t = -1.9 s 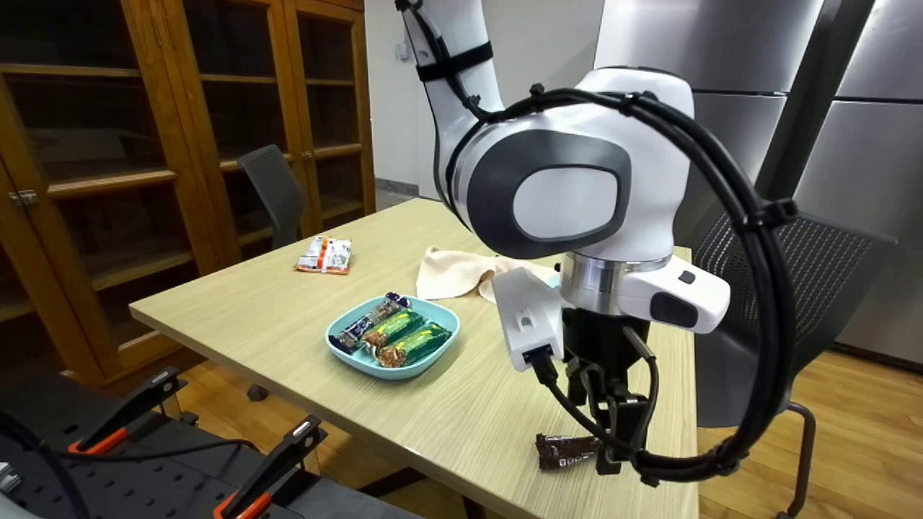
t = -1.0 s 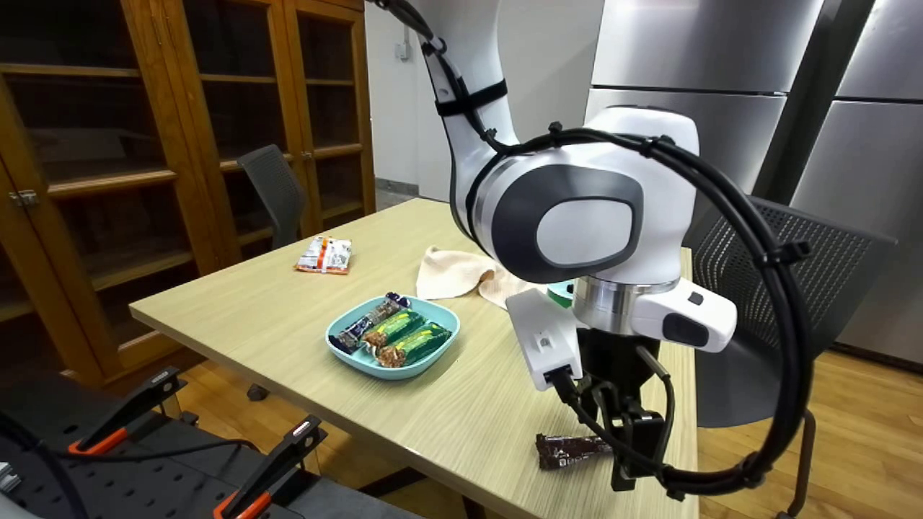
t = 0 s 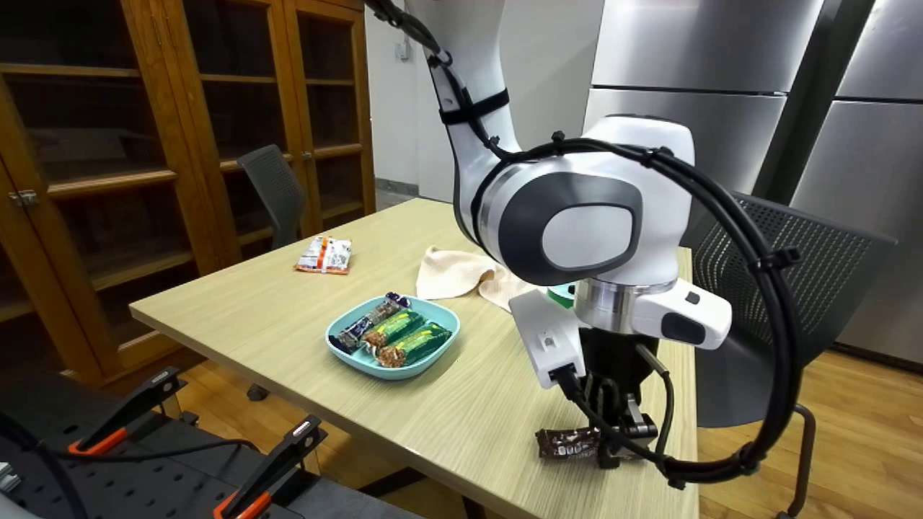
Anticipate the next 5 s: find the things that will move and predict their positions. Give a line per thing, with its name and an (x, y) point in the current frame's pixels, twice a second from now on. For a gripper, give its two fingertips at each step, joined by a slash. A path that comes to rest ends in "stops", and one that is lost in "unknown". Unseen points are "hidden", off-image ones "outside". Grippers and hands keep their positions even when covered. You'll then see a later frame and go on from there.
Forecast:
brown wrapped candy bar: (596, 438) (592, 421) (564, 382) (509, 353) (467, 334) (439, 324) (423, 321) (408, 319) (392, 317) (393, 322) (397, 329)
gripper: (610, 469)/(598, 450) (608, 450)/(602, 441) (583, 401)/(577, 393) (522, 368)/(517, 361) (478, 352)/(473, 346) (450, 337)/(445, 332) (419, 322)/(413, 318) (408, 316)/(402, 312) (413, 318)/(406, 315) (415, 321)/(403, 316) (430, 317)/(394, 302)

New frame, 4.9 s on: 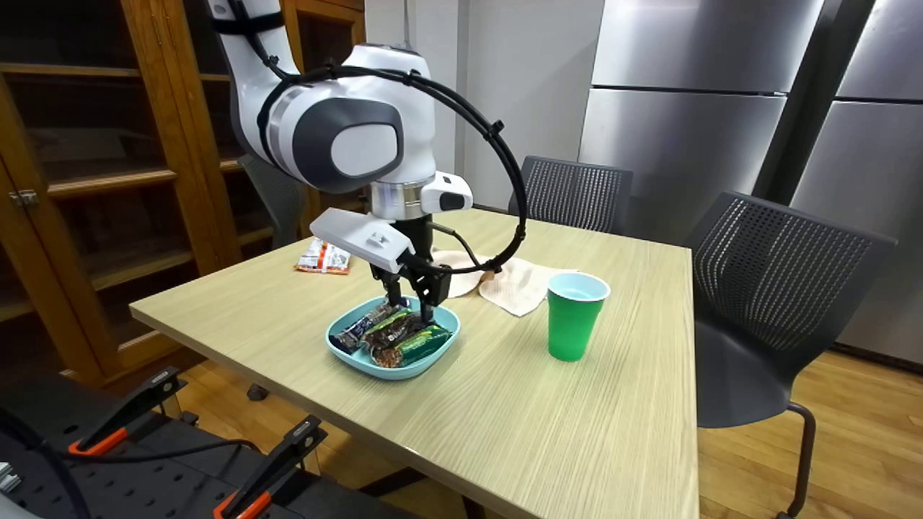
gripper: (426, 318)/(396, 306) (437, 310)/(393, 291) (454, 283)/(410, 267) (475, 260)/(432, 246) (478, 260)/(435, 247) (480, 260)/(436, 248) (491, 261)/(447, 251) (497, 265)/(454, 257) (502, 274)/(460, 266) (502, 278)/(465, 271) (490, 281)/(477, 279)

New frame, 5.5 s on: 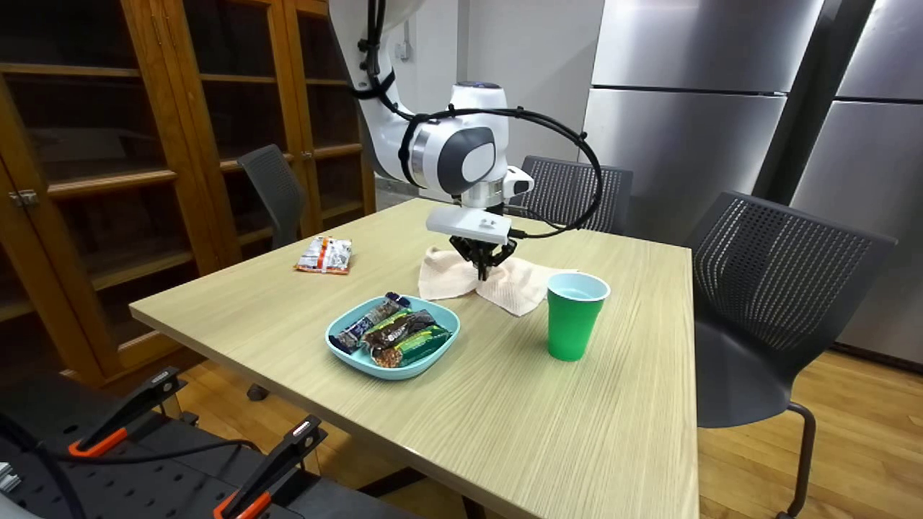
cream cloth towel: (490, 280) (492, 280) (492, 278) (494, 272) (489, 268) (481, 265) (473, 261) (468, 258) (461, 252) (453, 255) (445, 262)
gripper: (484, 280)/(483, 280) (483, 272)/(482, 272) (478, 265)/(477, 265) (473, 248)/(472, 248) (460, 234)/(458, 234) (450, 221)/(448, 221) (442, 213)/(440, 213) (436, 200)/(435, 200) (432, 180)/(431, 180) (422, 180)/(420, 180) (412, 194)/(410, 194)

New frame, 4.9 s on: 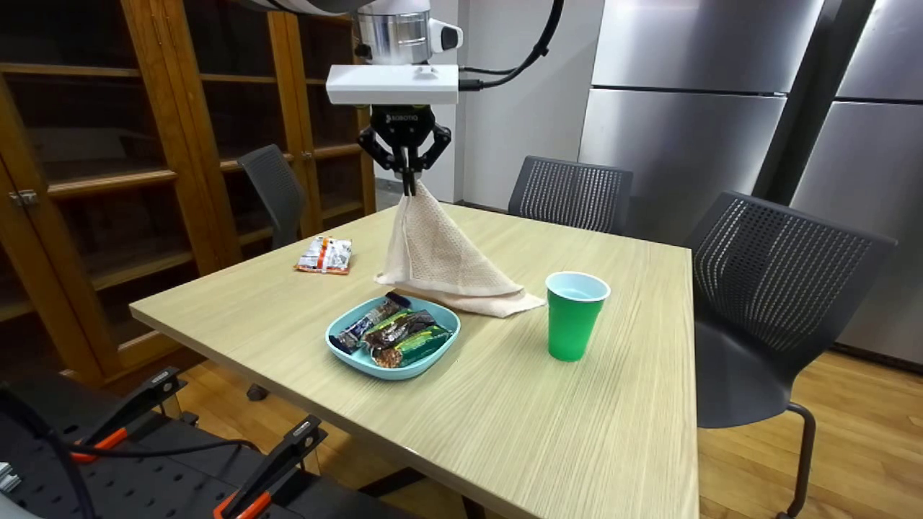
cream cloth towel: (446, 261) (438, 265) (437, 265) (434, 273) (431, 282) (432, 288) (433, 297) (430, 314) (427, 331) (425, 342) (425, 342)
gripper: (413, 193)/(411, 193) (405, 197)/(403, 197) (410, 195)/(408, 195) (406, 212)/(404, 212) (407, 229)/(405, 229) (408, 237)/(406, 237) (417, 243)/(415, 243) (410, 268)/(408, 268) (403, 288)/(401, 288) (429, 284)/(391, 289) (439, 259)/(373, 261)

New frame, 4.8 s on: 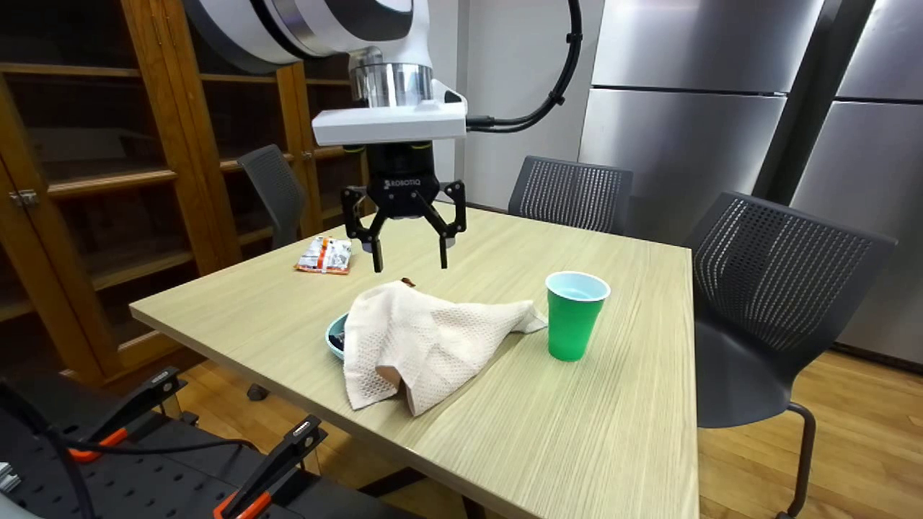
gripper: (443, 266)/(384, 271) (427, 256)/(365, 256) (408, 271)/(346, 272) (396, 288)/(334, 291) (388, 293)/(327, 299) (376, 286)/(318, 293) (365, 292)/(309, 298) (366, 294)/(311, 299) (369, 295)/(314, 300) stops

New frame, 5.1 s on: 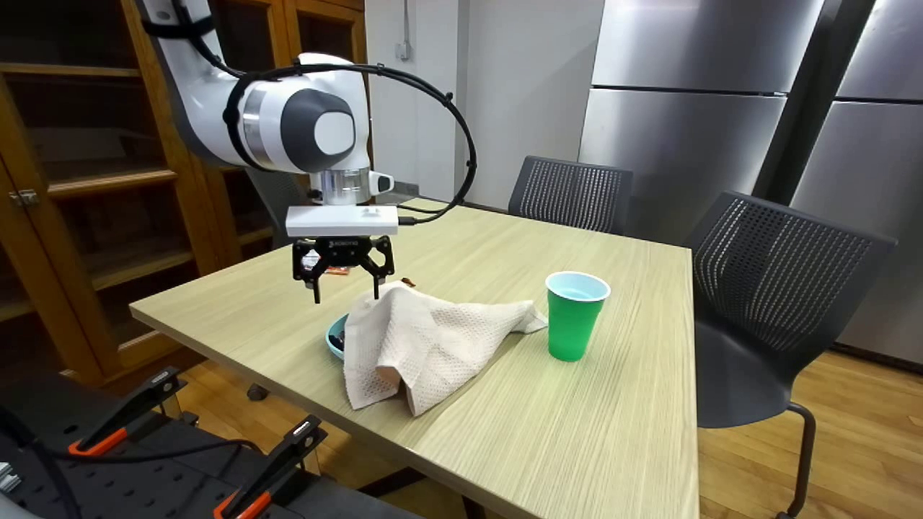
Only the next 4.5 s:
gripper: (373, 296)/(320, 301) (360, 303)/(336, 306) (350, 304)/(349, 304) (369, 302)/(337, 307) (368, 303)/(311, 314) (364, 302)/(307, 316) (368, 292)/(313, 304) (384, 293)/(333, 304) (392, 294)/(343, 307) (391, 289)/(344, 305)

